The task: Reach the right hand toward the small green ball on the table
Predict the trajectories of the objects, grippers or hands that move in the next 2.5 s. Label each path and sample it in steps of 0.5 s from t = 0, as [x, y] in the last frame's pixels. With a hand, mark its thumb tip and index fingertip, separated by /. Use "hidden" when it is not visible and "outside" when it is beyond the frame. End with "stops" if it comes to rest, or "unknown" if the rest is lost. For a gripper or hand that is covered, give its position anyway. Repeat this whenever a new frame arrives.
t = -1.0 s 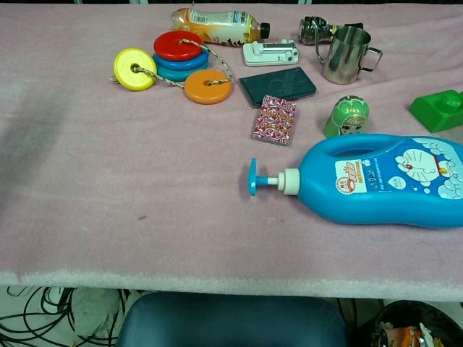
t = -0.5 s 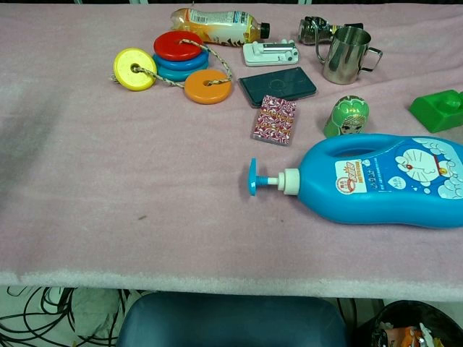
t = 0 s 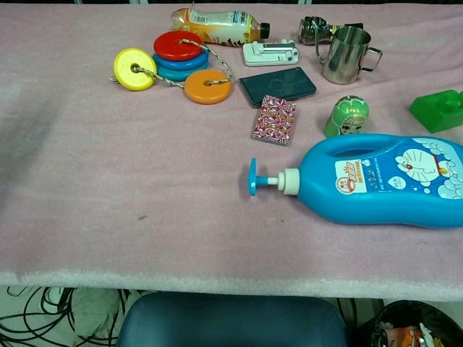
five-fingered robot hand: outside [403, 127]/[374, 51] [351, 132]/[331, 80] [336, 121]/[320, 72] [335, 122]/[323, 78] [340, 127]/[335, 94]

